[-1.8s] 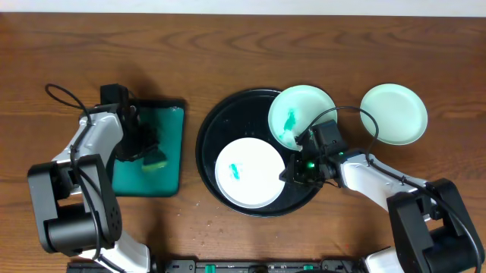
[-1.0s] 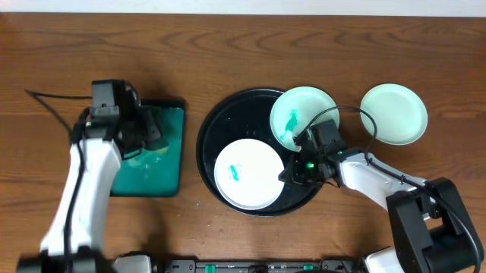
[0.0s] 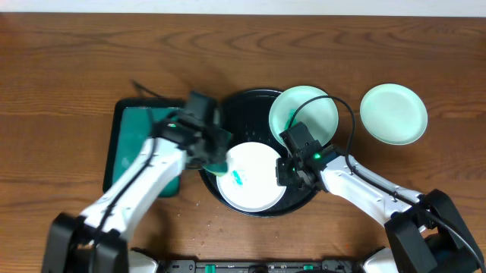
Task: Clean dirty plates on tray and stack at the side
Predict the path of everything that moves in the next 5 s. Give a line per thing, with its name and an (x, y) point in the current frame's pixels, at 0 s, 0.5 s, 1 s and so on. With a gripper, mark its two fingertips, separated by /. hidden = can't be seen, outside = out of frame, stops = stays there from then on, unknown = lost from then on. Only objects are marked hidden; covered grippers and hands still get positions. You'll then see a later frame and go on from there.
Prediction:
white plate: (251, 177) (251, 177) (253, 177) (249, 174) (240, 171) (249, 165) (249, 167) (245, 167) (245, 170) (250, 172) (256, 174)
mint green plate: (304, 118) (304, 118) (305, 118) (309, 123) (308, 130) (326, 139) (324, 134) (320, 134) (317, 132) stops
green and yellow sponge: (217, 161) (239, 173) (272, 185) (240, 185) (216, 177) (238, 165) (264, 174) (234, 167) (213, 156) (195, 151) (175, 151)
robot's left gripper: (218, 154)/(220, 154) (241, 168)/(243, 168) (278, 180)/(279, 179) (238, 182)/(240, 181) (211, 171)/(213, 171) (242, 159)/(244, 159) (268, 167)/(269, 167) (223, 158)/(225, 158) (213, 144)/(215, 144) (174, 140)/(176, 140) (146, 142)/(148, 141)
robot's right gripper: (284, 175)/(284, 175) (284, 175)/(284, 175) (285, 175)/(285, 175) (282, 177)/(282, 177) (276, 178)/(276, 178) (282, 176)/(282, 176) (283, 175)/(283, 175) (280, 175)/(280, 175) (280, 176)/(280, 176) (285, 176)/(285, 176) (295, 180)/(295, 180)

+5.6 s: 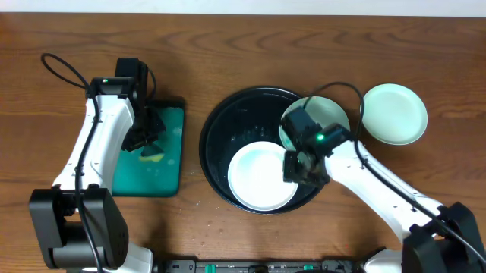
white plate: (263, 176) (262, 176) (257, 175) (254, 175) (261, 183) (268, 184) (279, 158) (278, 141) (273, 133) (269, 130) (262, 140)
green and yellow sponge: (151, 151) (151, 151) (153, 162) stops
robot's left gripper: (146, 142)/(148, 141) (147, 138)/(150, 137) (146, 153)/(161, 146) (140, 155)/(167, 143) stops
robot's right gripper: (289, 177)/(307, 179) (284, 182)/(300, 185) (289, 182)/(289, 182) (282, 173)/(282, 173) (285, 167)/(285, 167) (307, 203)/(307, 203) (315, 154)/(315, 154) (315, 124)/(315, 124) (289, 118)/(289, 118) (272, 121)/(272, 121) (258, 132)/(258, 132)

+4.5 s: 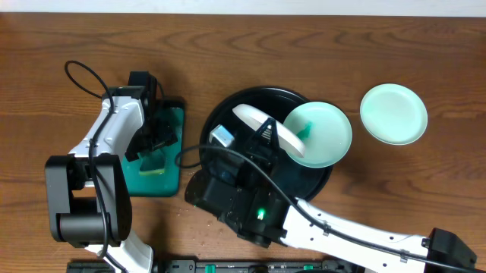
white plate: (269, 130) (262, 140) (264, 132) (264, 123) (254, 126) (312, 96) (412, 106) (405, 121) (402, 120) stops
robot's right gripper: (272, 121)/(272, 121) (258, 132)/(258, 132) (266, 119)/(266, 119) (272, 111)/(272, 111) (268, 122)/(268, 122) (354, 102)/(354, 102) (442, 130)/(442, 130) (425, 127)/(437, 145) (414, 120)/(427, 136) (415, 164)/(419, 172) (414, 164)/(414, 164)

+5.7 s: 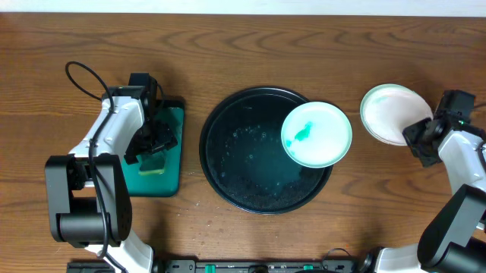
mint green plate: (317, 134) (317, 134) (317, 134) (315, 127) (312, 119) (292, 124) (284, 136) (279, 143) (279, 143) (279, 143) (270, 147)
green and yellow sponge: (153, 162) (153, 162) (153, 162) (153, 162) (153, 162) (153, 162) (153, 162) (156, 158) (165, 148) (174, 138) (219, 136)
robot's left gripper: (140, 161)/(167, 149) (139, 162)/(167, 150) (139, 161)/(167, 149) (140, 161)/(167, 149) (140, 161)/(167, 149) (139, 164)/(167, 151) (142, 159)/(165, 149) (147, 151)/(162, 144) (152, 154)/(154, 153) (174, 131)/(176, 130) (224, 134)/(226, 134)
robot's right gripper: (414, 143)/(414, 143) (376, 128)/(385, 138) (340, 121)/(364, 134) (348, 121)/(364, 132) (342, 132)/(342, 132) (322, 134)/(322, 134) (312, 148)/(312, 148) (312, 148)/(312, 148) (313, 150)/(313, 150) (312, 148)/(312, 148) (301, 152)/(301, 152)

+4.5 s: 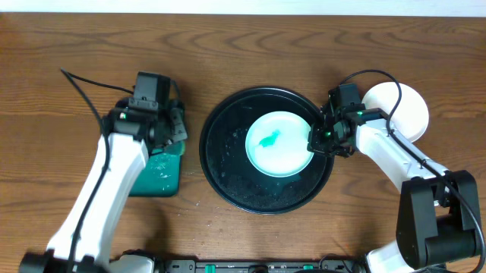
mint green plate: (279, 143) (270, 147) (261, 152) (262, 154) (260, 155) (259, 155) (262, 153) (267, 150) (267, 150) (257, 151) (258, 152)
green and yellow sponge: (174, 138) (219, 136) (245, 140) (249, 154) (243, 160) (242, 161) (257, 155) (276, 145) (273, 145) (235, 147) (256, 155)
robot's left gripper: (174, 131)/(176, 130) (224, 134)/(226, 134) (245, 146)/(247, 145) (253, 155)/(255, 154) (232, 160)/(233, 160) (246, 159)/(248, 158) (275, 147)/(276, 146) (278, 145)/(279, 144) (269, 146)/(270, 145) (230, 146)/(232, 146) (260, 156)/(261, 156)
robot's right gripper: (312, 148)/(312, 148) (301, 152)/(301, 152) (293, 158)/(293, 158) (293, 157)/(293, 157) (291, 159)/(291, 159) (290, 160)/(290, 160) (298, 158)/(298, 158) (298, 158)/(298, 158) (297, 159)/(297, 159) (290, 160)/(290, 160) (290, 161)/(290, 161)

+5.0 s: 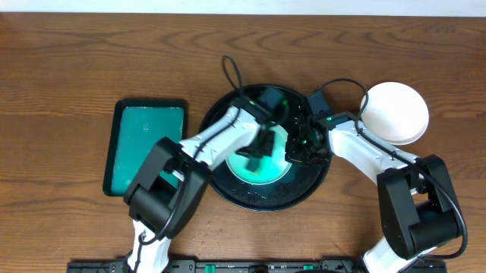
mint green plate: (258, 152) (260, 152) (259, 152) (258, 152) (258, 152) (258, 152) (254, 151) (248, 149) (270, 137) (272, 142) (287, 132)
green and yellow sponge: (256, 155) (270, 157) (251, 141) (217, 141) (150, 130) (142, 142) (150, 144) stops
robot's left gripper: (260, 156)/(261, 156) (279, 155)/(280, 155) (239, 137)/(241, 136) (214, 131)/(216, 131) (144, 122)/(145, 121) (135, 135)/(141, 132) (136, 134)/(156, 124) (168, 136)/(202, 129) (169, 139)/(203, 132) (167, 138)/(202, 131) (165, 137)/(200, 130)
robot's right gripper: (290, 161)/(290, 161) (292, 162)/(292, 162) (292, 162)/(292, 162) (291, 162)/(291, 162) (291, 162)/(291, 162) (291, 161)/(291, 161) (290, 159)/(290, 159) (280, 149)/(280, 149) (302, 150)/(302, 150) (307, 148)/(307, 148) (317, 133)/(317, 133)

